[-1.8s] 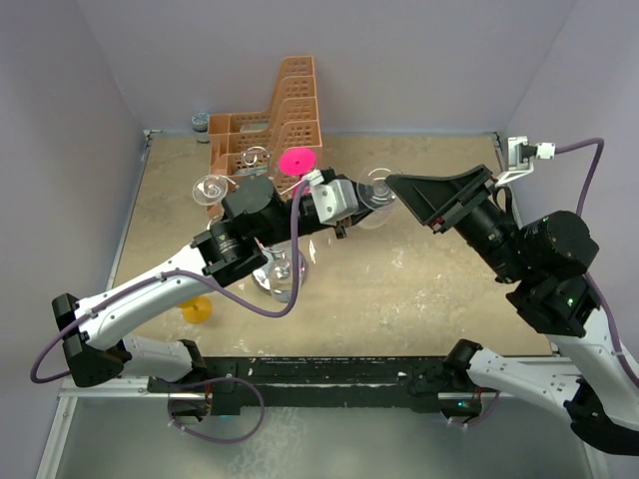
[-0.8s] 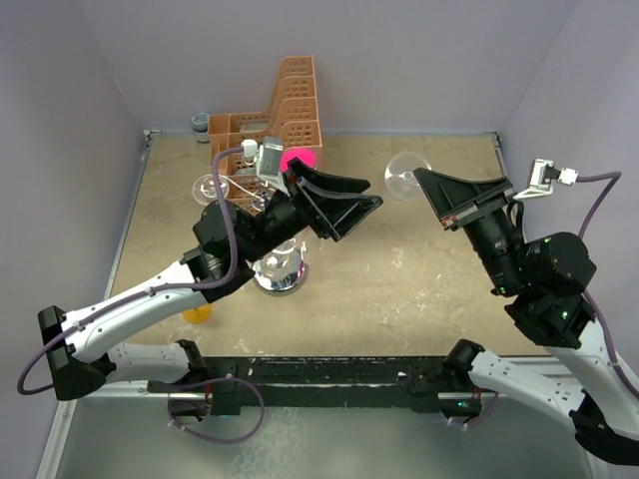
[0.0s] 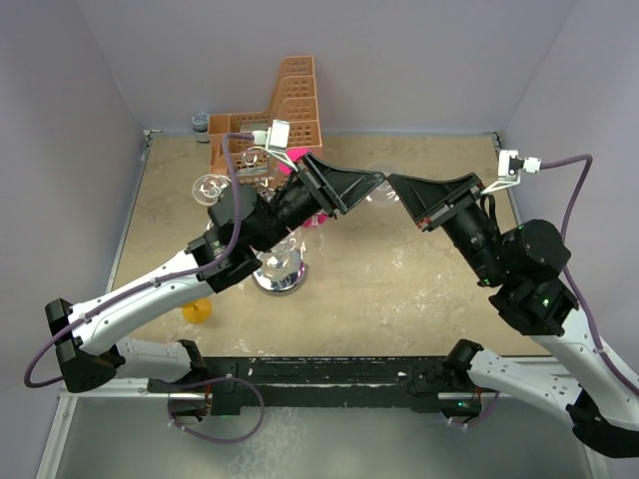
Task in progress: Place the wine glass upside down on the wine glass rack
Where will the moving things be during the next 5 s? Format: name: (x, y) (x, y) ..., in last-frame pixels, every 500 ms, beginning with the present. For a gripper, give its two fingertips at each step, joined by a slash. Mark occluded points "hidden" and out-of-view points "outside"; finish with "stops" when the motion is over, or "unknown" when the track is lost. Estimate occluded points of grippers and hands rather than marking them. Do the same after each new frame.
clear wine glass: (381, 186) (383, 186) (368, 155) (311, 104) (246, 117) (222, 143) (232, 162) (239, 171) (248, 168) (258, 163) (257, 158)
robot's left gripper: (379, 175)/(382, 175) (380, 172)/(380, 172) (382, 151)/(382, 151) (310, 79)/(311, 79) (217, 75)/(217, 74) (213, 118)/(214, 117) (224, 140)/(225, 140) (234, 151)/(235, 151) (242, 151)/(242, 150) (246, 135)/(246, 135) (246, 133)/(246, 132)
robot's right gripper: (392, 173)/(392, 173) (389, 173)/(390, 173) (412, 170)/(419, 168) (433, 175)/(438, 172) (430, 178)/(434, 175) (421, 182)/(425, 180) (415, 184)/(420, 183) (403, 191)/(409, 190) (399, 193)/(405, 193) stops

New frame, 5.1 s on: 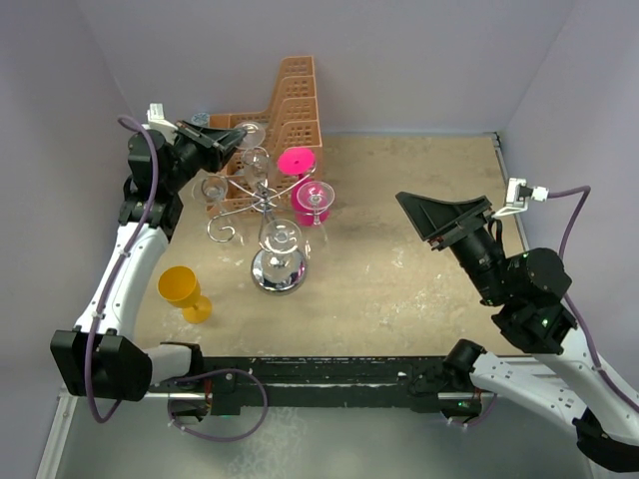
clear wine glass: (256, 157) (246, 162) (241, 167) (239, 173) (243, 175) stops
yellow wine glass: (185, 293) (185, 293) (185, 293) (185, 293) (185, 293) (185, 293) (185, 293) (185, 293) (185, 293) (167, 283) (107, 203)
robot's left gripper: (243, 132)/(243, 131) (236, 138)/(236, 137) (231, 139)/(231, 138) (230, 150)/(231, 146) (218, 145)/(225, 134) (179, 143)/(191, 131) (143, 228)/(159, 217) (168, 272)/(184, 262) (187, 279)/(198, 273) (177, 273)/(177, 273) (106, 197)/(106, 196)
robot's right gripper: (397, 191)/(402, 194) (396, 192)/(401, 195) (394, 194)/(399, 196) (393, 195)/(399, 198) (398, 196)/(403, 198) (399, 197)/(404, 200) (388, 195)/(399, 202) (371, 200)/(384, 207) (369, 199)/(381, 206) (373, 198)/(384, 205) (370, 187)/(382, 191)

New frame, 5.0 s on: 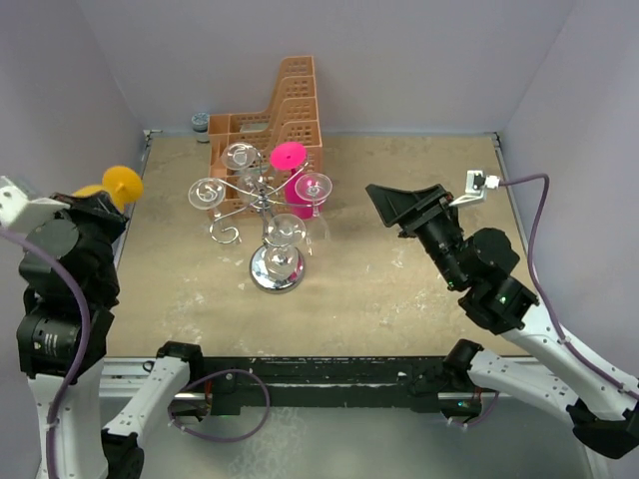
yellow wine glass: (103, 198) (158, 136) (237, 82) (284, 97) (279, 100) (284, 107) (285, 114) (259, 141) (229, 168) (202, 177) (201, 179)
robot's left gripper: (103, 193)/(104, 192) (121, 127)/(121, 127) (210, 81)/(210, 80) (258, 101)/(258, 100) (254, 106)/(254, 105) (262, 120)/(262, 119) (248, 137)/(250, 136) (179, 140)/(183, 144) (226, 124)/(226, 114) (195, 129)/(192, 119) (183, 152)/(181, 139)
robot's right gripper: (369, 185)/(381, 190) (344, 165)/(357, 161) (315, 124)/(323, 124) (316, 89)/(316, 104) (314, 73)/(313, 84) (303, 71)/(302, 78) (302, 74)/(301, 75) (279, 86)/(280, 86) (221, 140)/(223, 137) (194, 142)/(196, 139) (184, 149)/(187, 145)

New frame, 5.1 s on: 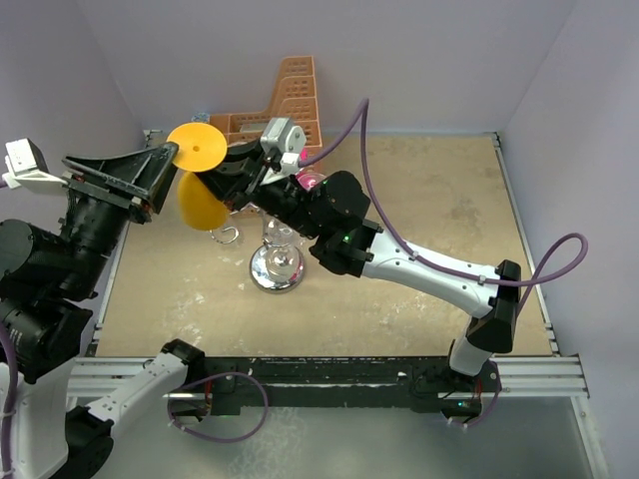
yellow wine glass: (202, 180) (197, 189) (192, 195) (180, 200) (158, 213) (179, 262) (215, 257) (234, 247) (226, 239) (221, 240) (218, 249)
robot's left gripper: (180, 155)/(178, 145) (169, 168)/(167, 160) (159, 170)/(157, 165) (148, 173)/(148, 172) (129, 193)/(129, 192) (165, 236)/(165, 235) (227, 229)/(227, 229) (229, 220)/(229, 219) (218, 210)/(218, 209) (204, 217)/(204, 216) (206, 223)/(207, 223)
robot's right gripper: (182, 152)/(185, 149) (174, 168)/(176, 164) (165, 178)/(166, 174) (163, 209)/(171, 183) (239, 223)/(253, 186) (277, 215)/(294, 184) (300, 210)/(318, 183) (307, 214)/(323, 189) (313, 216)/(329, 192) (312, 216)/(329, 193) (306, 218)/(323, 195)

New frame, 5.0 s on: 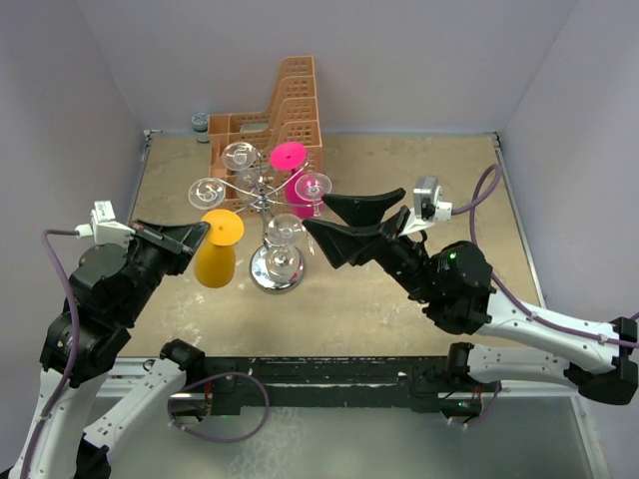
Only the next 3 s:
yellow wine glass: (218, 249) (226, 253) (234, 250) (236, 249) (233, 250) (232, 253) (234, 249)
robot's left gripper: (207, 224)/(207, 223) (215, 229)/(217, 226) (218, 232)/(225, 224) (203, 239)/(216, 227) (144, 236)/(165, 224) (109, 242)/(134, 229) unknown
robot's right gripper: (306, 218)/(323, 195) (306, 217)/(322, 196) (306, 215)/(323, 196) (308, 212)/(324, 195) (336, 216)/(360, 210) (423, 215)/(450, 221) unknown

